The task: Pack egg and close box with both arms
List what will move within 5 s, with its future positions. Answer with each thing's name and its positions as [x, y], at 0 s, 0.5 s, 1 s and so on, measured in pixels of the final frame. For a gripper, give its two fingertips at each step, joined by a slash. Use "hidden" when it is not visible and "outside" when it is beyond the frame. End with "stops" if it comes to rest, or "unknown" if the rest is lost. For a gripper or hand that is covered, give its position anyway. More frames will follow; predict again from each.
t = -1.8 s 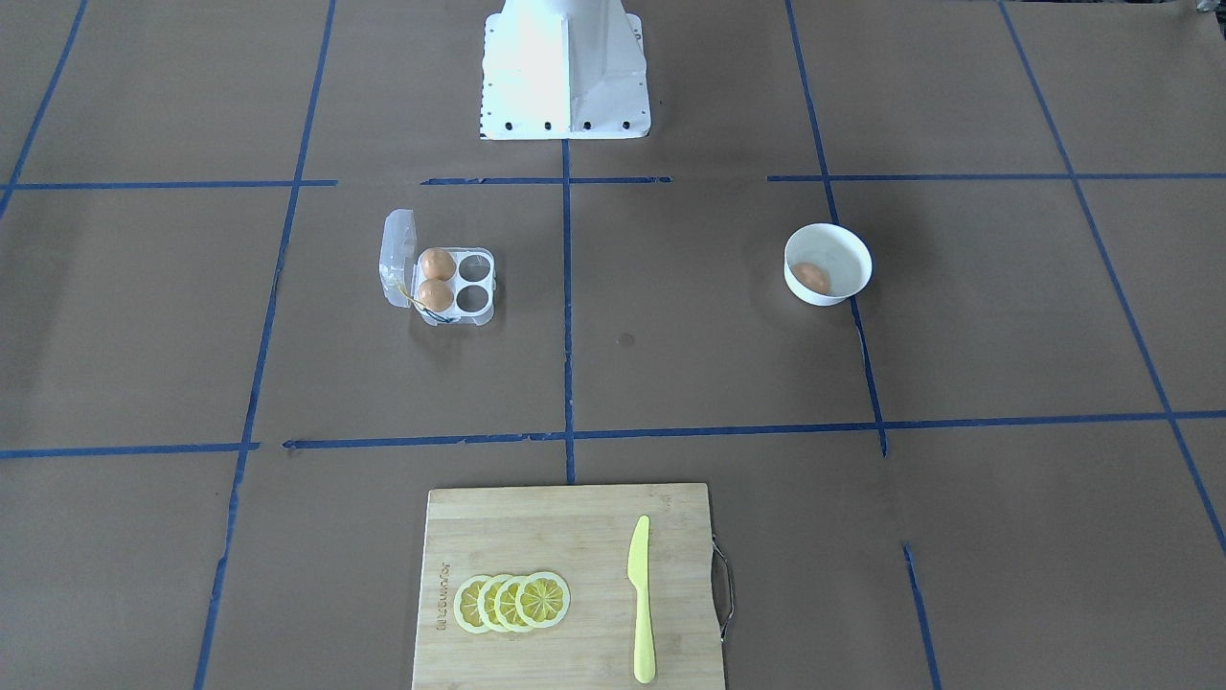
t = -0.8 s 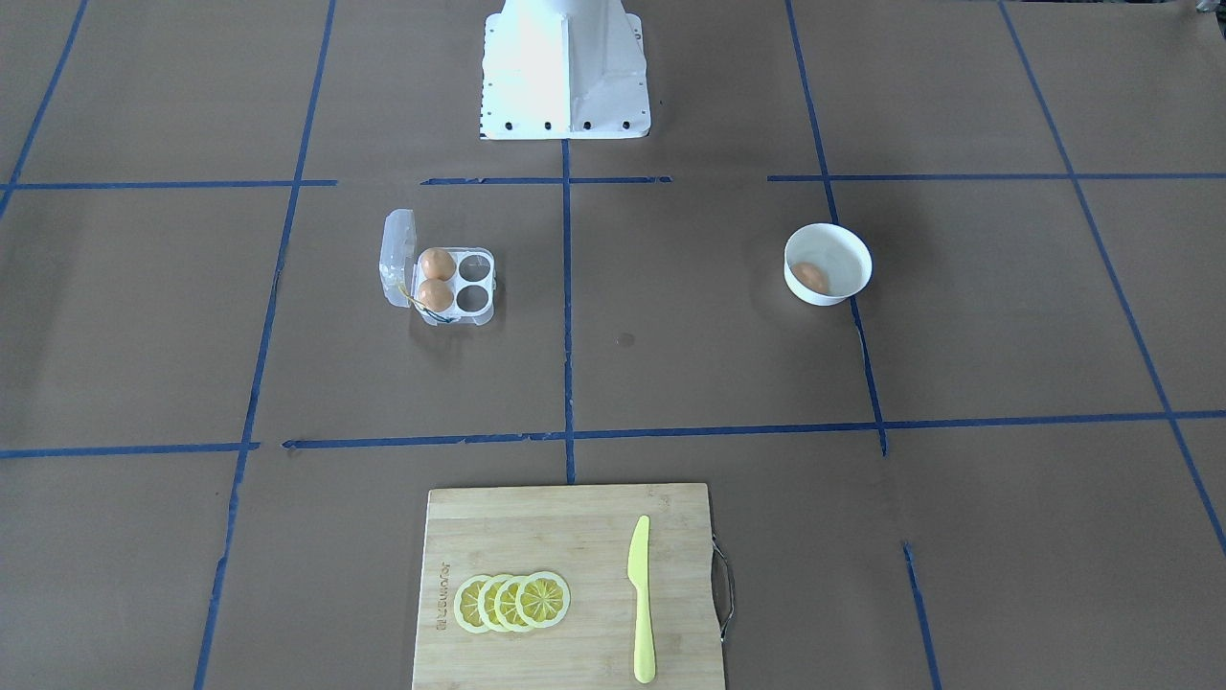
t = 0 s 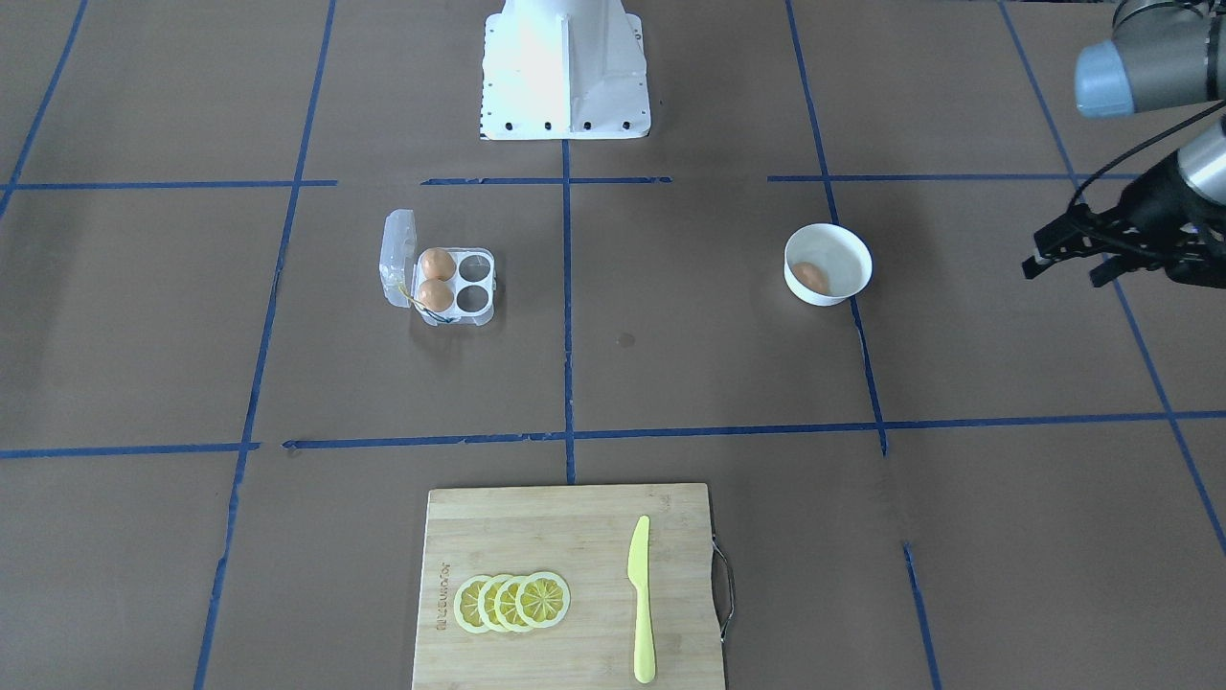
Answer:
brown egg: [812, 278] [812, 278] [812, 278] [812, 278] [814, 279] [817, 280] [820, 280] [818, 276] [812, 272] [727, 274] [641, 275]
robot's left gripper: [1090, 281]/[1027, 273] [928, 260]/[881, 267] [862, 263]/[824, 281] [841, 263]/[808, 280] [829, 260]/[799, 275] [828, 263]/[799, 277] [825, 266]/[800, 279] [821, 268]/[800, 278] [818, 260]/[797, 269] [797, 244]/[776, 252] [679, 265]/[653, 273]

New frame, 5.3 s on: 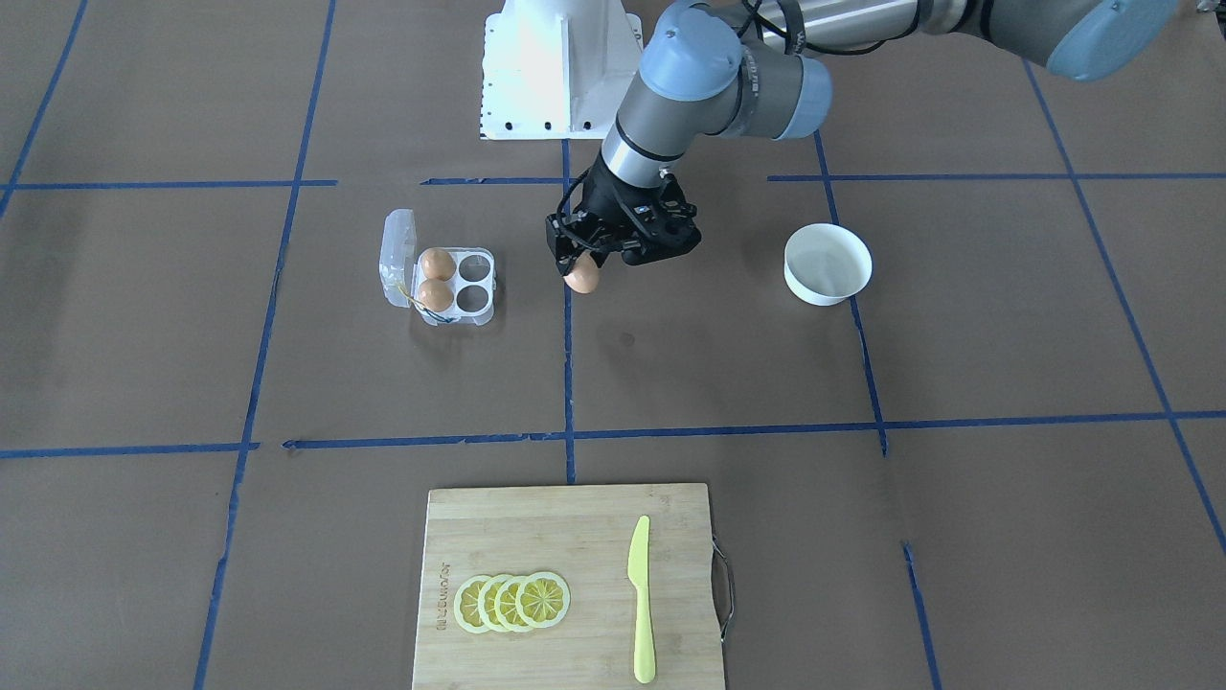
brown egg: [582, 276] [525, 267] [473, 259] stops
robot's left gripper: [596, 264]/[568, 271] [518, 250]/[487, 254] [485, 251]/[453, 253] [481, 247]/[449, 248] [491, 236]/[436, 237] [527, 229]/[464, 227] [637, 250]/[576, 242] [725, 271]/[663, 261] [760, 282]/[698, 272] [773, 286]/[712, 277] [841, 295]/[777, 284]
robot's right gripper: outside outside outside outside outside outside [67, 286]/[5, 290] [272, 282]/[218, 282] [476, 260]/[410, 261] [495, 254]/[430, 254] [394, 279]/[329, 271]

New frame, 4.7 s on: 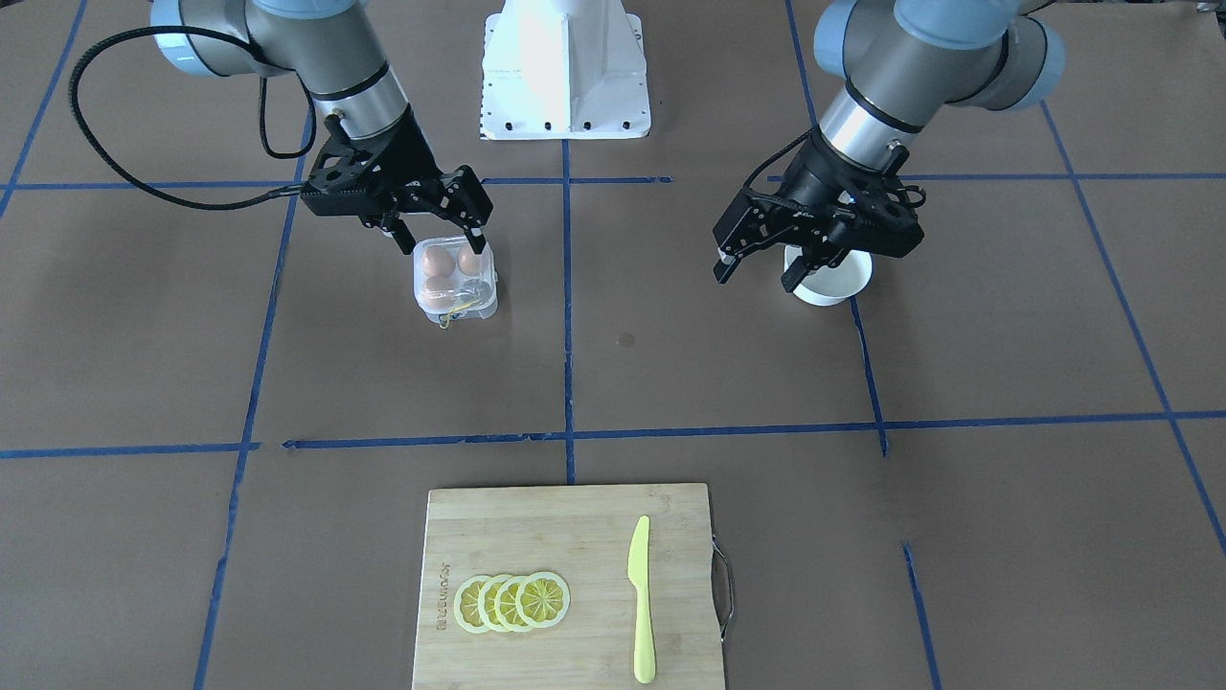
robot's left gripper: [782, 289]/[720, 279] [880, 296]/[815, 282] [1040, 306]/[965, 286] outside/[1154, 280] outside outside outside outside outside outside outside
robot's right gripper: [478, 259]/[413, 258] [337, 286]/[269, 278] [99, 301]/[20, 300] outside outside outside outside outside outside stops

